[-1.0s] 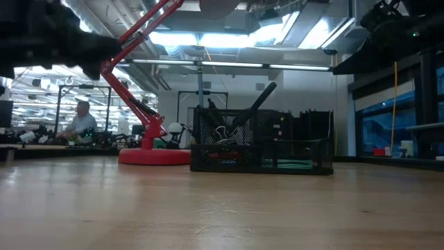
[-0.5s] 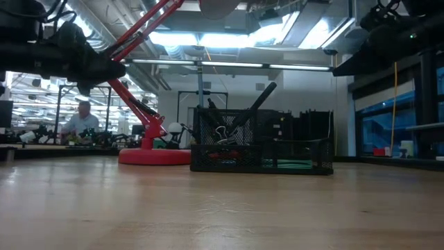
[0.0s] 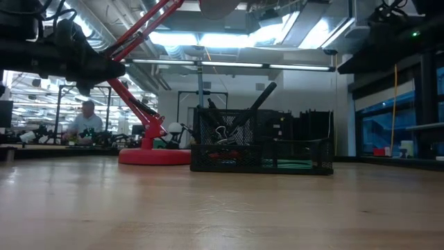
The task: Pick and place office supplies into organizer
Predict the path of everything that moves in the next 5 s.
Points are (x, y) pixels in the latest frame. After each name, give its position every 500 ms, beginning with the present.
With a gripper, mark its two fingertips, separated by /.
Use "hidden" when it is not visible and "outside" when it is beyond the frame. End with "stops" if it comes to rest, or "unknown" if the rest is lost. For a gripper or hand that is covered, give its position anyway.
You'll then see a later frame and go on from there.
robot's right gripper: (334, 73)/(335, 74) (346, 64)/(346, 66) (354, 52)/(355, 54) (344, 61)/(345, 63) (335, 75)/(336, 77) stops

